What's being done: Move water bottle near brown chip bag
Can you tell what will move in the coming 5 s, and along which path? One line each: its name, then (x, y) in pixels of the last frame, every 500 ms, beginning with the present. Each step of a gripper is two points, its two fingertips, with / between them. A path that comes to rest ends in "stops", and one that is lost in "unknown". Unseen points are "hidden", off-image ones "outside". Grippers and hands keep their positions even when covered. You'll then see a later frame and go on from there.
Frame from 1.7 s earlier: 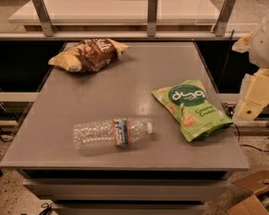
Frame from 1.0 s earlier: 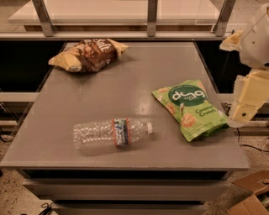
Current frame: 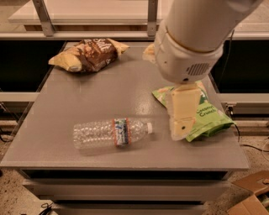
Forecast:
clear plastic water bottle: (112, 133) (112, 133) (112, 133) (112, 133) (112, 133) (112, 133) (111, 132) (110, 133) (111, 136) (101, 122) (82, 99)
robot gripper with yellow fingers: (177, 138)/(143, 58) (161, 145)/(131, 67) (144, 151)/(119, 76) (136, 159)/(113, 88) (128, 164)/(109, 97) (122, 154)/(113, 114) (118, 147)/(113, 121) (116, 144)/(113, 124) (117, 146)/(113, 126) (108, 132)/(104, 112) (91, 108)/(84, 89)

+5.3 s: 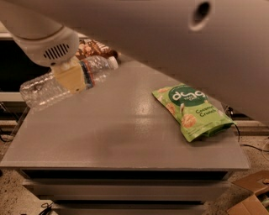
clear plastic water bottle: (68, 82) (58, 61) (58, 58) (81, 54) (96, 55) (107, 59) (116, 61) (116, 62) (116, 64) stops
robot gripper with yellow fingers: (77, 91)/(69, 73) (67, 71)/(60, 53) (67, 68)/(60, 50) (89, 63)/(83, 46) (102, 64)/(97, 47) (111, 67)/(107, 52) (120, 69)/(117, 55) (120, 70)/(116, 56) (119, 71)/(116, 57) stops

